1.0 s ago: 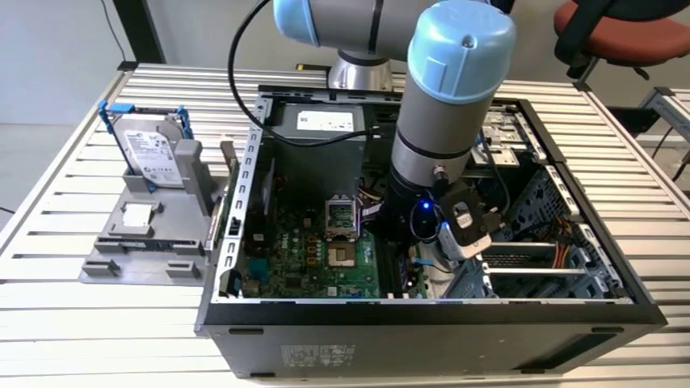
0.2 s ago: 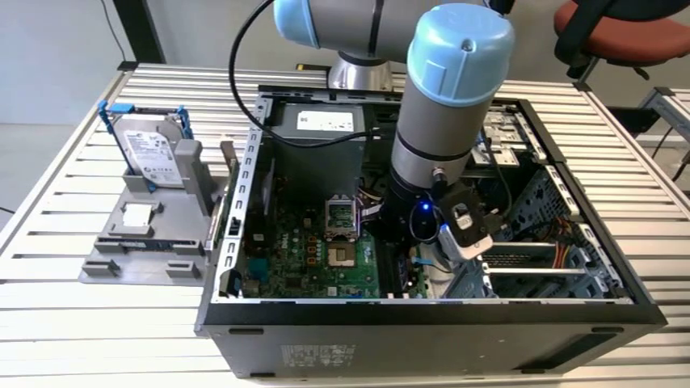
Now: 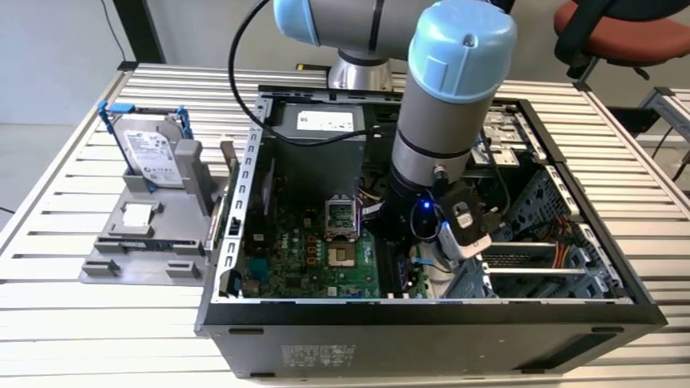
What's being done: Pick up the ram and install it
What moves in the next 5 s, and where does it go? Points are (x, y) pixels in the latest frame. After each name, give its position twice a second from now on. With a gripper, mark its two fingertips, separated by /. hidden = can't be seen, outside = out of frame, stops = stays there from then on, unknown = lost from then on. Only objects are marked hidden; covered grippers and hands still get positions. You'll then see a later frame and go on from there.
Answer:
gripper: (432, 247)/(373, 245) (437, 238)/(375, 236) (441, 230)/(377, 228) (407, 235)/(407, 235) stops

